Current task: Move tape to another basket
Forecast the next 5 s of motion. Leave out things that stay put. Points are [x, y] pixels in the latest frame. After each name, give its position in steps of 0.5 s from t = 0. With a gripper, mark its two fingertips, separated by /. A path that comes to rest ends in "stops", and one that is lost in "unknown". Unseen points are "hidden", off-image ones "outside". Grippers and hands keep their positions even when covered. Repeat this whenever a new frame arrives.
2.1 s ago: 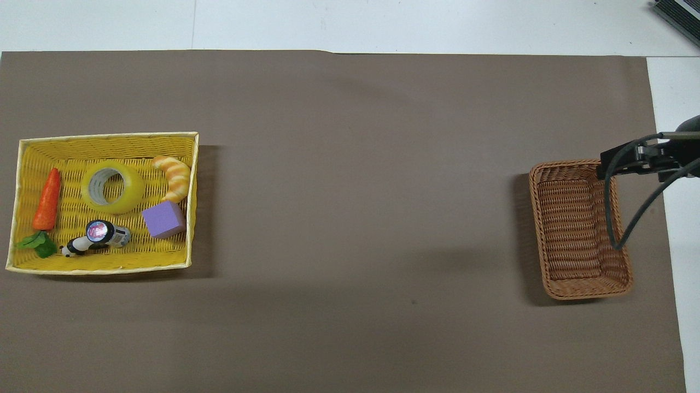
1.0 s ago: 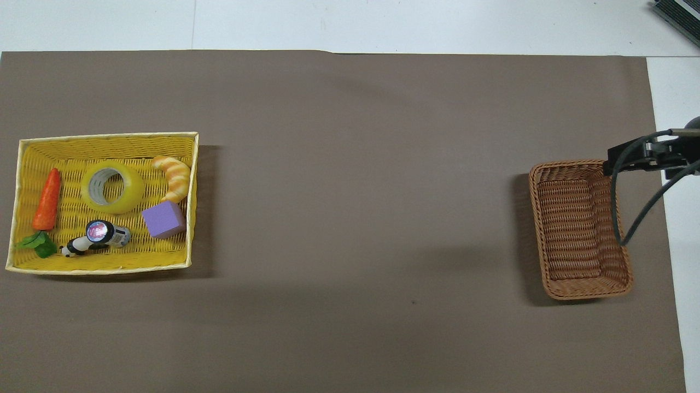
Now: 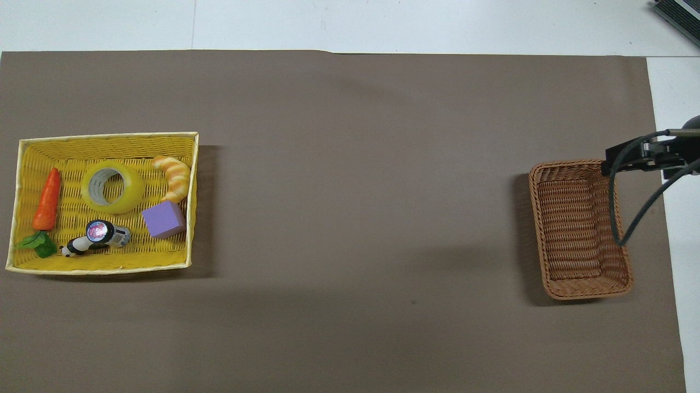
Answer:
yellow tape roll: [113, 188] [113, 188] [113, 188] [113, 188] [113, 188] [113, 188] [113, 188] [119, 187] [152, 171] [167, 173] [273, 194]
robot's left gripper: outside outside [4, 176]/outside [53, 169]/outside [75, 173]/[27, 169] [97, 175]/[57, 173] [108, 184]/[72, 182] [98, 184]/[89, 183] [140, 169]/[130, 167] [234, 185]/[224, 185] [301, 206]/[291, 207]
robot's right gripper: [663, 172]/[606, 169] [663, 172]/[606, 169] [663, 172]/[606, 169] [661, 172]/[604, 169] [663, 173]/[606, 165] [663, 177]/[607, 169] [662, 181]/[605, 173] [644, 189]/[590, 182] [582, 190]/[539, 180] [512, 197]/[482, 183] [455, 206]/[432, 190]

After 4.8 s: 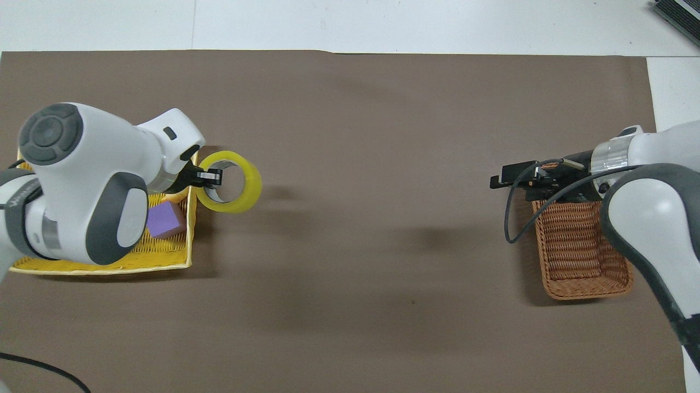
yellow tape roll: [229, 182] [323, 207] [358, 213] [360, 212] [361, 210] [360, 209] [358, 208] [361, 211] [403, 207] [479, 204] [546, 194]
robot's left gripper: [273, 198]/[263, 198] [323, 212]/[313, 214] [341, 213]/[331, 215] [344, 211]/[334, 213] [344, 211]/[334, 213] [344, 211]/[334, 213] [360, 209]/[324, 216] [353, 189]/[310, 199] [270, 169]/[225, 177] [148, 143]/[96, 141] [36, 140]/outside
robot's right gripper: [478, 200]/[453, 183] [429, 210]/[408, 193] [399, 218]/[377, 200] [390, 216]/[375, 205] [390, 216]/[375, 205] [390, 216]/[375, 205] [386, 215]/[372, 205] [389, 217]/[374, 207] [422, 212]/[407, 203] [504, 198]/[485, 190] [579, 193]/[553, 189]

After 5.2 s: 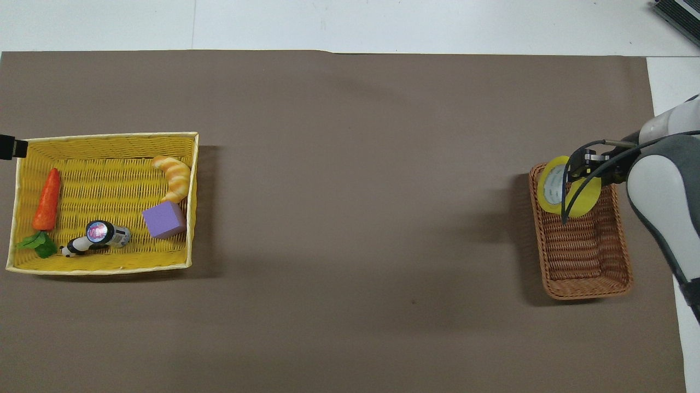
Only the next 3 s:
yellow tape roll: [569, 187] [581, 214] [580, 225] stops
robot's left gripper: [15, 147]/outside [3, 156]/outside [3, 161]/outside [4, 161]/outside [4, 161]/outside [5, 164]/outside outside
robot's right gripper: [597, 183]/[571, 178] [605, 212]/[581, 210] [618, 202]/[576, 200] [613, 163]/[567, 162] [634, 169]/[580, 171] [673, 192]/[613, 196] [687, 189]/[627, 191]

